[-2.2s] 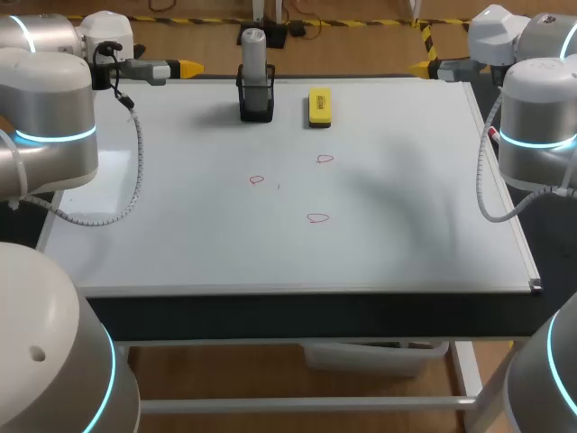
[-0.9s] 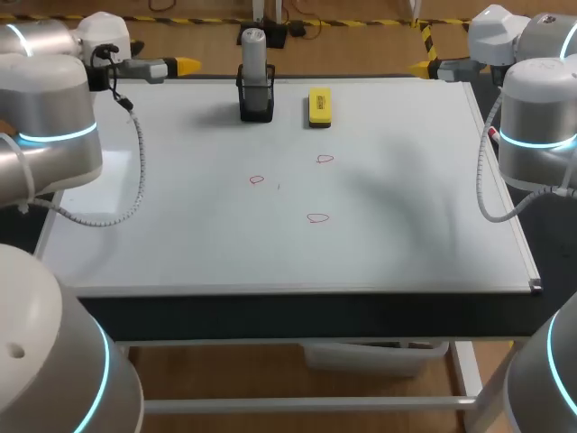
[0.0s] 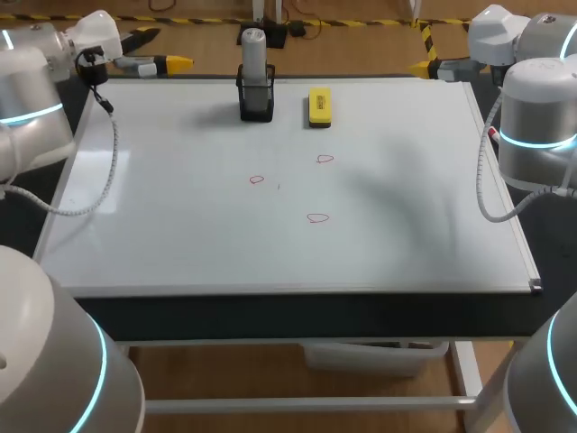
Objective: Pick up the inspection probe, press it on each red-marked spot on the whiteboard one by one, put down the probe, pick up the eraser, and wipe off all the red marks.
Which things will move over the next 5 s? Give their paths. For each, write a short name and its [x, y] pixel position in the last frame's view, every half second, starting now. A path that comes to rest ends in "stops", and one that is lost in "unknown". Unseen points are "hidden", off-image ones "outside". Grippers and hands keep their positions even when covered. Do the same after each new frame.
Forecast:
robot's left gripper: [173, 44] [184, 40] [200, 42] [217, 45] [232, 51] [250, 50] [264, 49] [270, 50] [268, 49] [267, 49] [266, 42]

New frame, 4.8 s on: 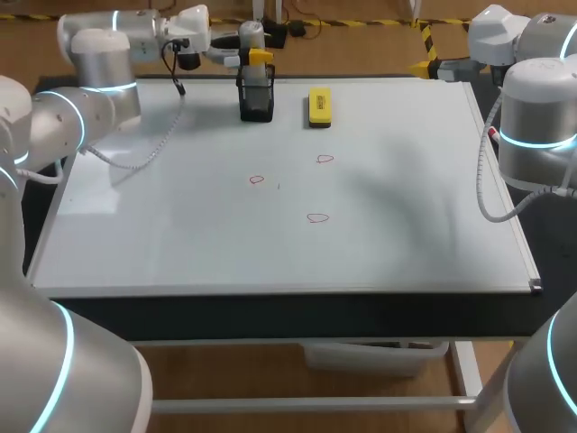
grey-white inspection probe: [254, 64] [253, 57] [249, 45] [248, 37] [236, 27] [213, 27] [189, 35] [166, 46] [159, 55] [151, 63] [149, 65]
robot's left gripper: [266, 44] [264, 37] [258, 23] [258, 13] [249, 1] [225, 2] [196, 11] [176, 24] [166, 34] [161, 40] [157, 41]

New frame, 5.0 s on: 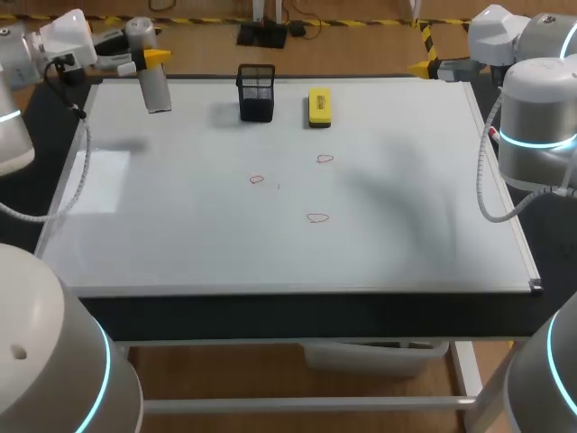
robot's right gripper: [437, 49] [437, 49] [431, 47] [421, 42] [406, 36] [388, 36] [373, 37] [359, 40] [353, 47] [344, 52] [338, 57]

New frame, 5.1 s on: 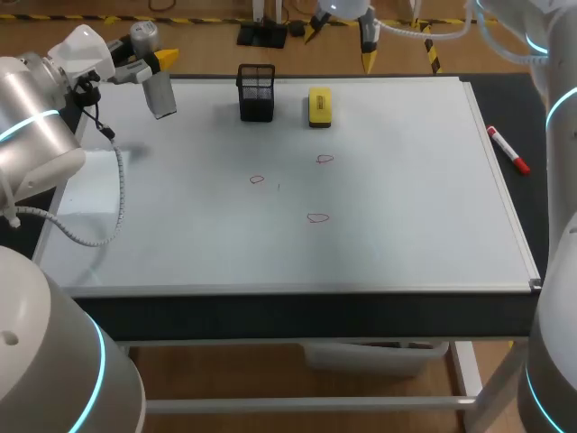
robot's right gripper: [337, 58] [337, 57] [331, 71] [324, 76] [323, 84] [324, 94] [325, 99] [326, 102] [326, 102] [324, 102] [327, 98]

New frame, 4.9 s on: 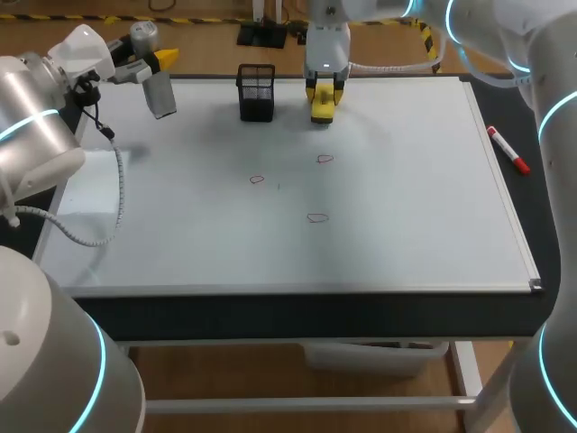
yellow whiteboard eraser: [324, 103] [339, 104] [361, 111] [383, 118] [401, 123] [408, 125] [410, 126] [416, 117] [433, 107] [445, 103] [449, 103]
robot's right gripper: [325, 98] [341, 99] [366, 103] [388, 114] [406, 120] [414, 121] [413, 122] [419, 115] [435, 102] [452, 100] [453, 100]

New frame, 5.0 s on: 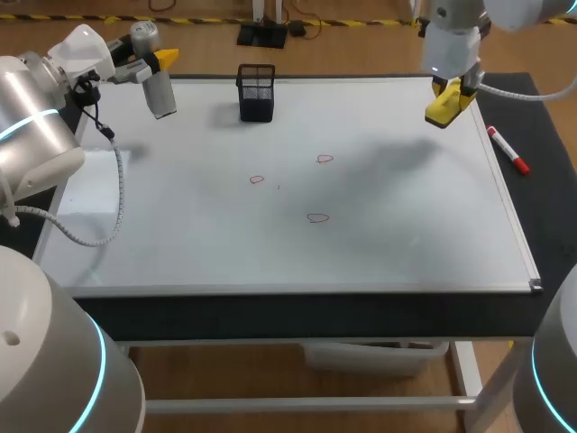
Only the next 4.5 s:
grey-white inspection probe: [153, 70] [153, 70] [179, 76] [206, 98] [227, 121] [238, 127] [247, 131] [252, 136] stops
robot's left gripper: [159, 43] [159, 43] [186, 49] [216, 72] [238, 95] [250, 103] [260, 107] [264, 114] stops

